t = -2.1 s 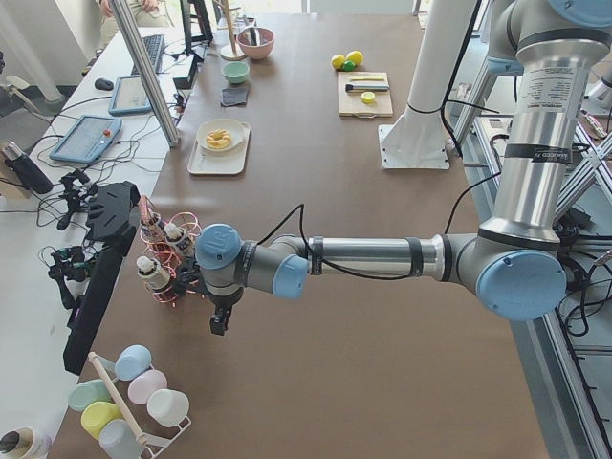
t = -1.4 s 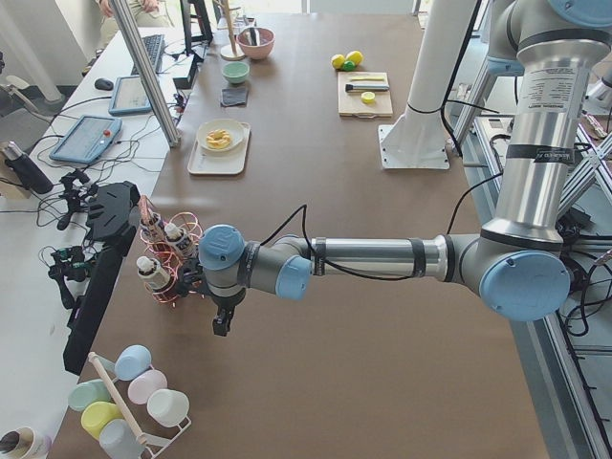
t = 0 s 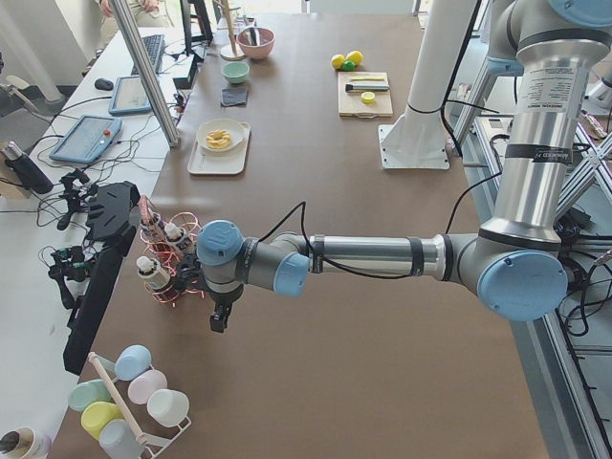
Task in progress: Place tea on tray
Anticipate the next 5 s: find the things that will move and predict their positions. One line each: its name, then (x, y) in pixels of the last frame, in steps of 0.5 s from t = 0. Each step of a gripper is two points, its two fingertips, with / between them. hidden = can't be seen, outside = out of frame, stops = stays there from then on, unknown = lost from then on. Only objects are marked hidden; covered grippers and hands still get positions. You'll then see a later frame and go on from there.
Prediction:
robot's left gripper: (223, 326)/(235, 293) (222, 325)/(234, 292) (222, 324)/(234, 292) (221, 323)/(233, 290) (213, 283)/(230, 256) (196, 237)/(218, 219) (184, 227)/(202, 206) (172, 235)/(186, 212) (177, 234)/(189, 214) (177, 238)/(188, 220) (172, 239)/(182, 222)

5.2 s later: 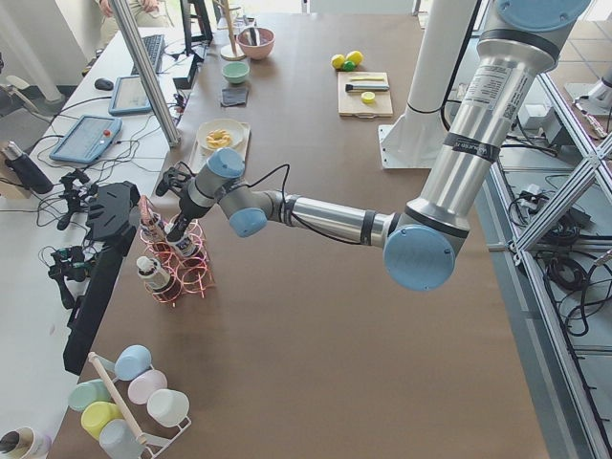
tea bottle with white cap: (184, 246) (184, 246) (184, 246) (181, 240) (178, 231) (185, 211) (191, 191) (211, 167) (246, 137) (270, 127) (291, 121)
robot's left gripper: (170, 239)/(180, 222) (166, 237)/(175, 222) (167, 235)/(173, 225) (166, 232)/(171, 224) (160, 216)/(164, 208) (161, 197)/(165, 188) (166, 175)/(170, 166) (197, 143)/(199, 136) (235, 117)/(236, 111) (269, 100)/(269, 94) (287, 104)/(287, 98)

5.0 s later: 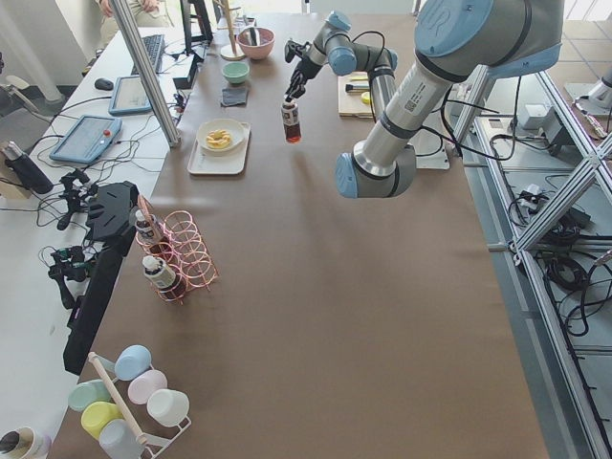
robot's left gripper: (286, 103)/(286, 98) (291, 108)/(291, 103) (292, 109)/(292, 102) (295, 110)/(295, 96) (289, 111)/(290, 96) (254, 136)/(259, 123) (237, 200)/(243, 185) (223, 269)/(234, 247) (228, 320)/(242, 290) (232, 312)/(243, 281) (236, 315)/(248, 283)
robot's right gripper: (304, 4)/outside (303, 4)/outside (303, 4)/outside (301, 3)/outside (295, 2)/outside (280, 10)/(283, 2) (274, 30)/(277, 22) (281, 59)/(284, 51) (293, 78)/(296, 68) (304, 93)/(307, 82) (305, 102)/(309, 90)

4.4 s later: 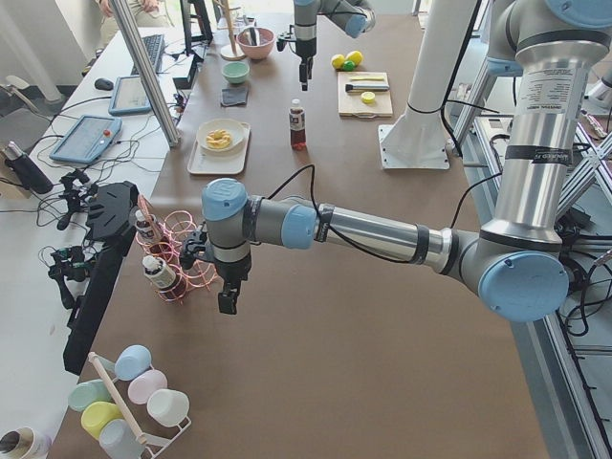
tea bottle with white cap: (297, 127) (297, 127) (297, 127) (297, 127) (297, 127) (297, 127) (297, 127) (290, 124) (273, 119) (256, 119) (236, 129)
robot's right gripper: (303, 92)/(306, 81) (306, 101)/(309, 90) (296, 105)/(298, 92) (293, 114)/(294, 101) (295, 112)/(296, 101) (292, 110)/(294, 101) (295, 111)/(296, 104) (295, 107)/(296, 102) (281, 92)/(282, 87) (247, 102)/(250, 96) (223, 112)/(226, 107)

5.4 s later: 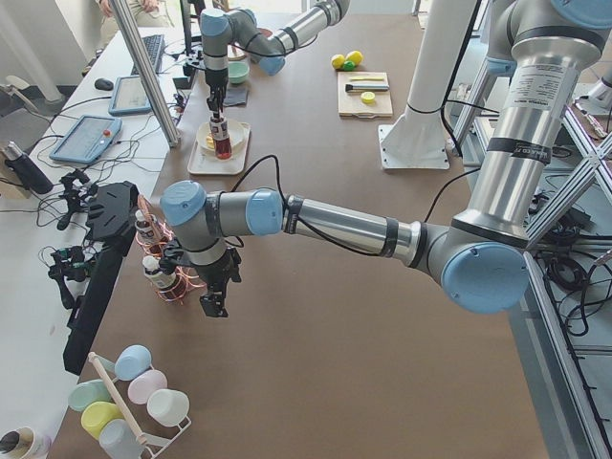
robot's left gripper: (224, 315)/(237, 284) (220, 313)/(233, 282) (218, 314)/(231, 282) (218, 314)/(231, 283) (214, 314)/(227, 282) (209, 310)/(223, 279) (208, 309)/(222, 278) (206, 304)/(220, 273) (207, 303)/(222, 273) stops
robot's right gripper: (215, 119)/(218, 114) (210, 121)/(213, 117) (212, 126)/(214, 122) (213, 128)/(215, 123) (210, 129)/(215, 119) (208, 127)/(214, 114) (215, 111)/(221, 98) (244, 81)/(250, 67) (273, 47)/(274, 31) (290, 15)/(289, 1) outside

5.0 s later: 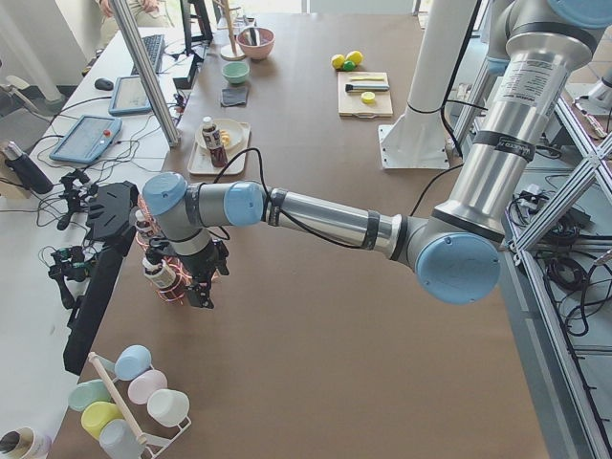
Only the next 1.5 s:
robot's left gripper: (210, 307)/(225, 277) (206, 303)/(223, 274) (209, 307)/(226, 278) (231, 344)/(245, 311)

